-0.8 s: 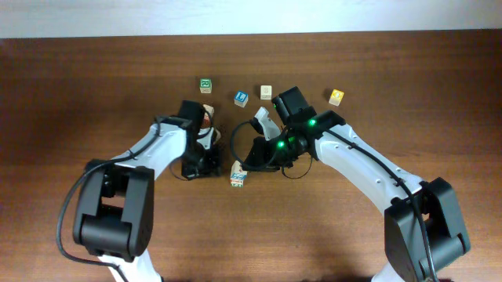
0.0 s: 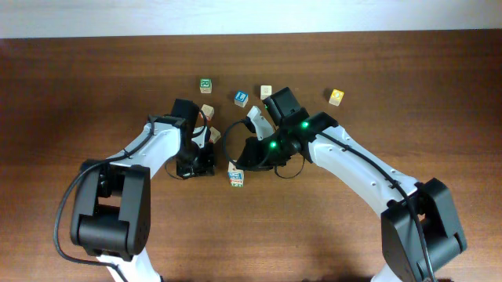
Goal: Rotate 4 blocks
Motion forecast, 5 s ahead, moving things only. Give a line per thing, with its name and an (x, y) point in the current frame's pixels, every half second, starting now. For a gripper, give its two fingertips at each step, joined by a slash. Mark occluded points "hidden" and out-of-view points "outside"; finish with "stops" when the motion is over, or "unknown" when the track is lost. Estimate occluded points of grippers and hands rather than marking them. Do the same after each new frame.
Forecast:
robot's left gripper: (213, 174)/(213, 174) (213, 174)/(213, 174) (213, 174)/(213, 174) (213, 174)/(213, 174) (194, 134)/(194, 134) (114, 106)/(166, 98) stops
robot's right gripper: (238, 167)/(238, 167) (237, 163)/(240, 162) (238, 164)/(241, 164) (236, 160)/(239, 160) (254, 119)/(258, 119) (331, 93)/(372, 86) (407, 124)/(476, 118) (418, 107)/(491, 103) (389, 114)/(446, 105) (355, 165)/(399, 157) (347, 175)/(388, 168)

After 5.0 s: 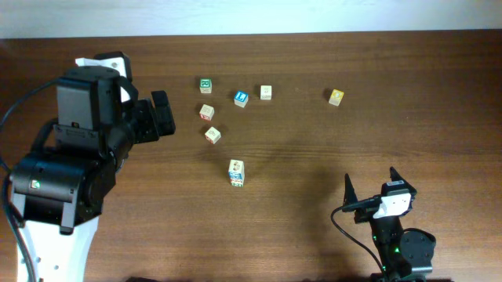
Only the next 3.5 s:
robot's left gripper: (111, 108)/(164, 100) (111, 108)/(164, 100) (99, 121)/(153, 119) (108, 168)/(157, 167) (117, 177)/(162, 178) stops

